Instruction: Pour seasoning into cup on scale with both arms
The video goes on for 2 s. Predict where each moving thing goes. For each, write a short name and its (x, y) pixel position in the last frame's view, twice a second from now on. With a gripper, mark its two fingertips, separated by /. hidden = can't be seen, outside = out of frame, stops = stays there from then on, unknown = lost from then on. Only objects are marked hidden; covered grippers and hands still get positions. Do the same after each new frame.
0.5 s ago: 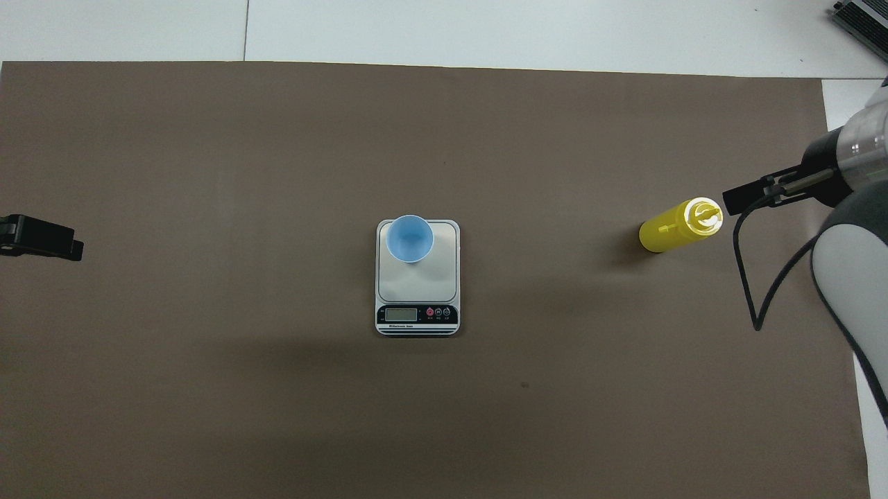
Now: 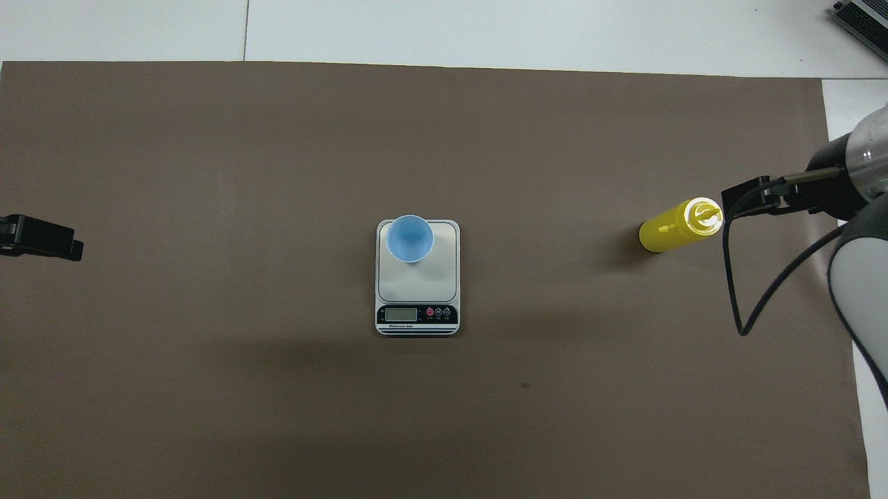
robot's right gripper: (809, 204)/(730, 211) (795, 233)/(718, 238) (778, 240)/(705, 246) (773, 248)/(701, 254) (772, 249)/(698, 256)

